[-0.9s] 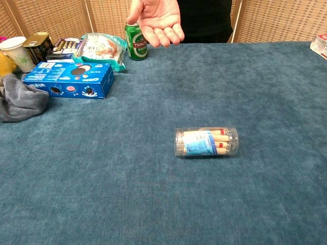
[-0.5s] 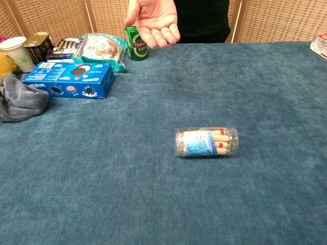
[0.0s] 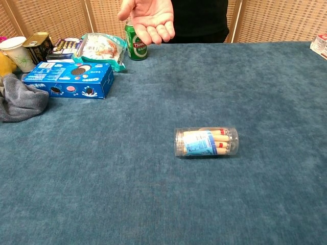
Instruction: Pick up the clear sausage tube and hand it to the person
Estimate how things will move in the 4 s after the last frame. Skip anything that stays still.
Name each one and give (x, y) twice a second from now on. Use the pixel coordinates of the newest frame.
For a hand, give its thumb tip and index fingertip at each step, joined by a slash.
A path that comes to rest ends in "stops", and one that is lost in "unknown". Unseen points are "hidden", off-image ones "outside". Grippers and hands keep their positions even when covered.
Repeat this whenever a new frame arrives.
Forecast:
clear sausage tube with blue label: (206, 142) (206, 142) (206, 140) (205, 133) (208, 69) hidden hidden (168, 6) (169, 6)
human hand on the left: (121, 18)/(148, 42) (119, 16)/(150, 39) (116, 15)/(150, 38) (113, 17)/(149, 40) (116, 19)/(154, 41) (123, 15)/(165, 34) (123, 16)/(168, 24) (121, 20)/(167, 19) (121, 19)/(168, 19)
right robot hand: outside (280, 166)/(245, 100) (244, 166)/(214, 110) (233, 152)/(213, 114) (233, 93)/(219, 57) outside outside outside outside

